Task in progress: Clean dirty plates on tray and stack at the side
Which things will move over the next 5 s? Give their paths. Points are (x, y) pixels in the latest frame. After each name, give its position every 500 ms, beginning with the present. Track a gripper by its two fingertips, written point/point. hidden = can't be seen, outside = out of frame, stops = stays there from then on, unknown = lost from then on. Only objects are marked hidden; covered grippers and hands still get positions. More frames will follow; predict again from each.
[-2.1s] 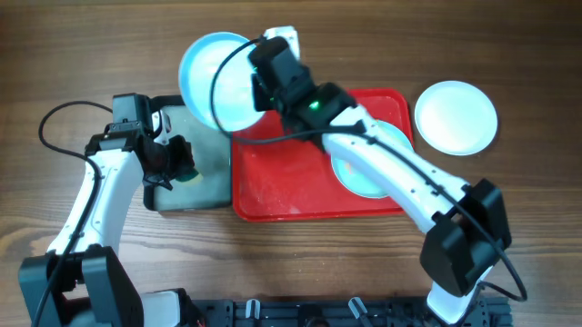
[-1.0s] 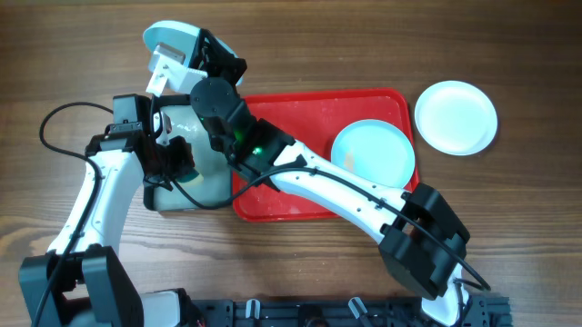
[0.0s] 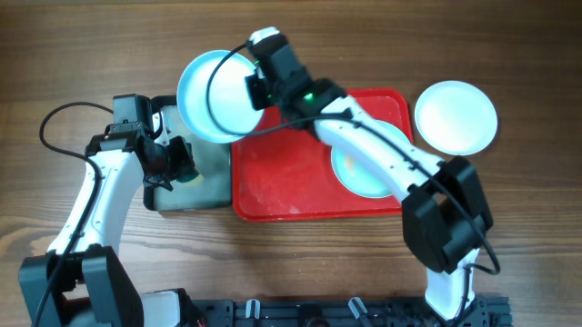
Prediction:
light blue plate: (221, 96) (344, 79) (442, 102) (454, 116) stops
mint green plate: (373, 158) (373, 158) (373, 158) (373, 158) (373, 158) (373, 158) (373, 158) (367, 156) (337, 147) (312, 141) (312, 140)
robot's right gripper: (258, 77)/(258, 77) (402, 82)/(402, 82) (486, 127)/(486, 128) (485, 125)/(502, 137) (402, 155)/(423, 162) (397, 177)/(415, 180) (401, 177)/(413, 179) (401, 185)/(410, 186) (362, 149)/(362, 149) (344, 114)/(356, 114) (345, 127)/(352, 126)

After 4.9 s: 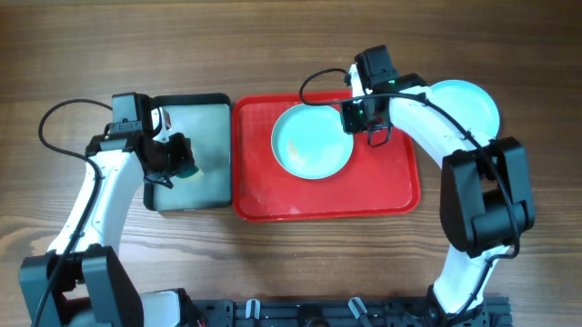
mint green plate: (312, 141) (311, 137) (311, 145) (303, 148) (296, 150) (291, 151) stops
green and yellow sponge: (186, 163) (186, 163) (186, 163) (186, 142) (185, 120) (230, 124) (263, 137) (266, 145) (294, 153) (269, 153) (267, 145)
robot's left gripper: (186, 161)/(186, 161) (186, 161)/(186, 161) (186, 161)/(186, 161) (185, 161)/(186, 160) (178, 137)/(178, 137) (245, 118)/(245, 118) (265, 139)/(265, 139) (269, 147)/(269, 147) (298, 156)/(298, 156) (266, 152)/(266, 152) (269, 164)/(269, 164)
robot's right gripper: (345, 124)/(354, 123) (351, 135)/(351, 135) (349, 127)/(366, 127) (351, 138)/(354, 138) (343, 144)/(343, 144) (329, 150)/(329, 150) stops

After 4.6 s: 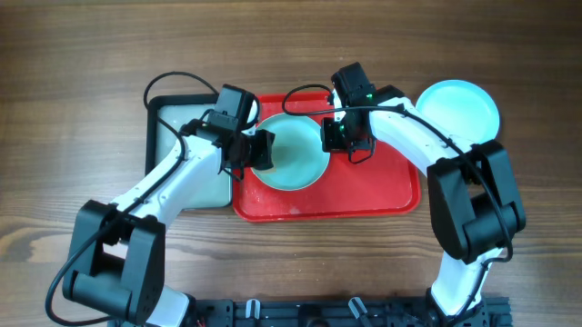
mint green plate: (289, 151) (289, 151) (289, 151) (288, 151) (288, 151) (287, 151) (287, 151) (288, 148) (255, 112) (220, 84) (200, 71)
green and yellow sponge: (264, 153) (268, 143) (274, 135) (282, 134) (290, 132) (209, 115) (179, 148) (185, 158) stops
robot's left gripper: (265, 154)/(265, 154) (280, 160)/(280, 160) (264, 143)/(265, 143) (267, 151)/(267, 151) (308, 154)/(308, 154) (185, 124)/(185, 123) (181, 151)/(181, 151) (184, 160)/(184, 160) (183, 159)/(183, 159) (189, 157)/(189, 157) (188, 160)/(188, 160)
robot's right gripper: (327, 148)/(328, 148) (328, 148)/(328, 148) (328, 147)/(328, 147) (327, 146)/(328, 146) (327, 147)/(327, 147) (317, 145)/(332, 146) (322, 143)/(332, 144) (326, 138)/(333, 139) (317, 79)/(317, 79) (252, 78)/(253, 78) (236, 41)/(237, 41)

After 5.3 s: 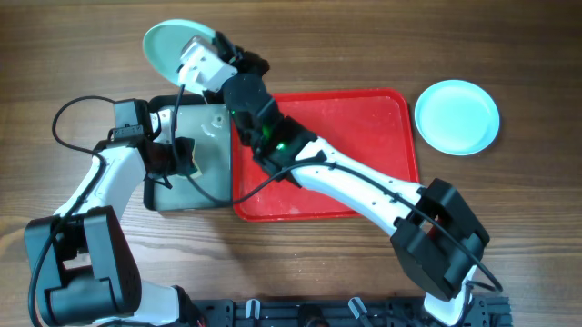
mint green plate: (188, 60) (182, 61) (259, 80) (424, 89) (456, 117) stops
green and yellow sponge: (188, 159) (188, 159) (187, 158) (187, 155) (187, 150) (187, 147) stops
robot's left gripper: (188, 160)/(188, 160) (188, 160)/(188, 160) (188, 158)/(188, 158) (187, 156)/(188, 156) (186, 149)/(187, 149) (183, 142)/(191, 142) (151, 103)/(192, 96) stops
robot's right gripper: (214, 35)/(214, 35) (198, 37)/(198, 37) (274, 68)/(275, 68) (504, 116)/(504, 117) (485, 125)/(506, 142) (427, 111)/(456, 122) (414, 102)/(447, 126) (416, 100)/(446, 129) (456, 57)/(490, 89) (510, 140)/(551, 175) (478, 146)/(531, 146)

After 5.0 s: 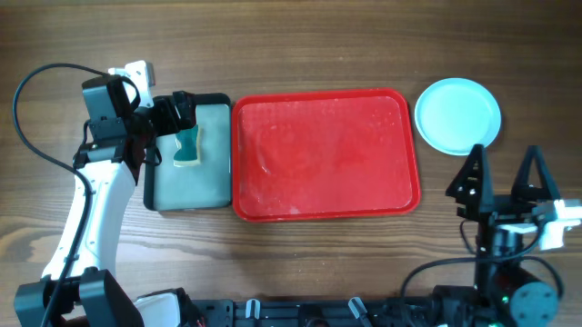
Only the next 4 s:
robot's left gripper: (152, 106)/(193, 98) (152, 106)/(193, 99) (152, 106)/(193, 99) (154, 114)/(194, 106) (116, 129)/(173, 129) (140, 201)/(194, 204) (120, 163)/(168, 160) (138, 175)/(187, 172) (137, 174)/(188, 173)
robot's right gripper: (478, 146)/(531, 146) (417, 168)/(469, 163) stops

